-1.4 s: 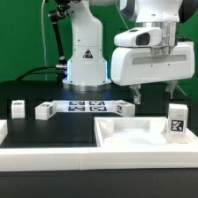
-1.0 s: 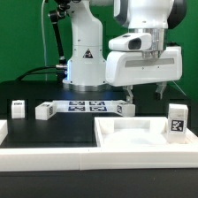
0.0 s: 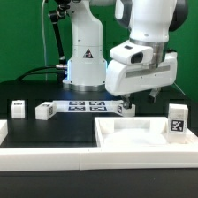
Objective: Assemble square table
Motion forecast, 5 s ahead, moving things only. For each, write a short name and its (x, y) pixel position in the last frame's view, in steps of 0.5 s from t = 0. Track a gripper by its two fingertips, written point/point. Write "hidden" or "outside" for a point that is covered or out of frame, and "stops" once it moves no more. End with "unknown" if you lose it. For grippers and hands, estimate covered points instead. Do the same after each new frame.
white table leg: (124, 108) (124, 108) (124, 108) (124, 108) (124, 108) (123, 108) (120, 108) (114, 102) (108, 92) (105, 86) (102, 83)
gripper: (131, 106)/(150, 101) (122, 106)/(141, 100) (118, 108)/(137, 102) (114, 109)/(134, 103) (114, 112)/(133, 106) (113, 113)/(133, 108) (118, 112)/(127, 109) (113, 105)/(122, 102) (107, 97)/(117, 94) (101, 87)/(112, 85) (100, 85)/(111, 83)

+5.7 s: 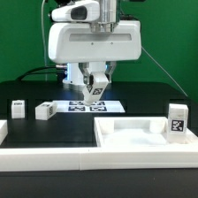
white table leg: (95, 88) (86, 88) (92, 88) (101, 89) (104, 91) (103, 93) (101, 96) (104, 100) (110, 105) (102, 106) (104, 108)
gripper: (92, 84)/(104, 82) (82, 78)/(95, 78) (85, 80)/(98, 80) (96, 81)/(110, 81) (99, 85)/(113, 84) (104, 86)/(119, 84) (88, 85)/(103, 86) (101, 94)/(116, 94) (101, 96)/(117, 95) (107, 93)/(123, 93) (93, 96)/(110, 97)

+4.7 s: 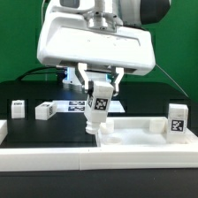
white table leg: (98, 106) (108, 109) (114, 111) (114, 115) (116, 118) (116, 122) (114, 122) (111, 122) (108, 122) (106, 121) (110, 121)
white square tabletop: (144, 136) (144, 136) (144, 136) (144, 136) (144, 135) (143, 135) (141, 135) (139, 135) (137, 135) (136, 135) (138, 135)
white table leg: (177, 124) (177, 124) (177, 124) (177, 124) (177, 124) (176, 123) (174, 123) (172, 123) (170, 124) (170, 124) (172, 123)
gripper: (93, 92)/(110, 93) (100, 96)/(117, 97) (106, 99)/(124, 98) (105, 103)/(121, 102) (108, 107)/(125, 106) (107, 112)/(123, 111) (105, 112)/(122, 111) (101, 111)/(117, 111) (91, 112)/(127, 112) (88, 107)/(125, 108) (103, 109)/(138, 104)

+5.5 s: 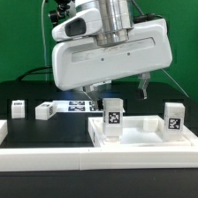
white square tabletop: (140, 134) (140, 134) (140, 134) (140, 134) (140, 134) (140, 134) (141, 134) (141, 134) (143, 135) (144, 136) (144, 136)
white table leg: (174, 123) (174, 123) (174, 123) (174, 123) (174, 123) (174, 123) (175, 123) (175, 123) (177, 123) (178, 124) (178, 124)
gripper: (102, 109)/(136, 100) (100, 110)/(135, 102) (95, 110)/(132, 104) (93, 114)/(129, 107) (101, 109)/(138, 104) (96, 112)/(133, 107) (103, 114)/(124, 111) (104, 114)/(120, 112) (104, 114)/(119, 113) (110, 114)/(121, 115) (113, 114)/(120, 115)

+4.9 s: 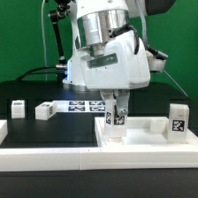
gripper: (113, 114)/(120, 115) (113, 114)/(120, 115) (105, 115)/(135, 114) (100, 115)/(136, 113) (96, 115)/(133, 111) (104, 115)/(123, 112) (105, 114)/(121, 112) (106, 113)/(122, 113) (106, 113)/(119, 114) (108, 113)/(117, 115) (109, 113)/(116, 115)

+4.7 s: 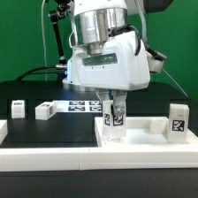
gripper: (109, 113)/(116, 115) (107, 112)/(124, 116) (105, 111)/(137, 113) (99, 113)/(136, 112) (101, 115)/(137, 110) (105, 115)/(127, 111) (107, 114)/(123, 112) (106, 114)/(123, 113) (108, 113)/(122, 115) (115, 112)/(124, 115) (118, 113)/(123, 116)

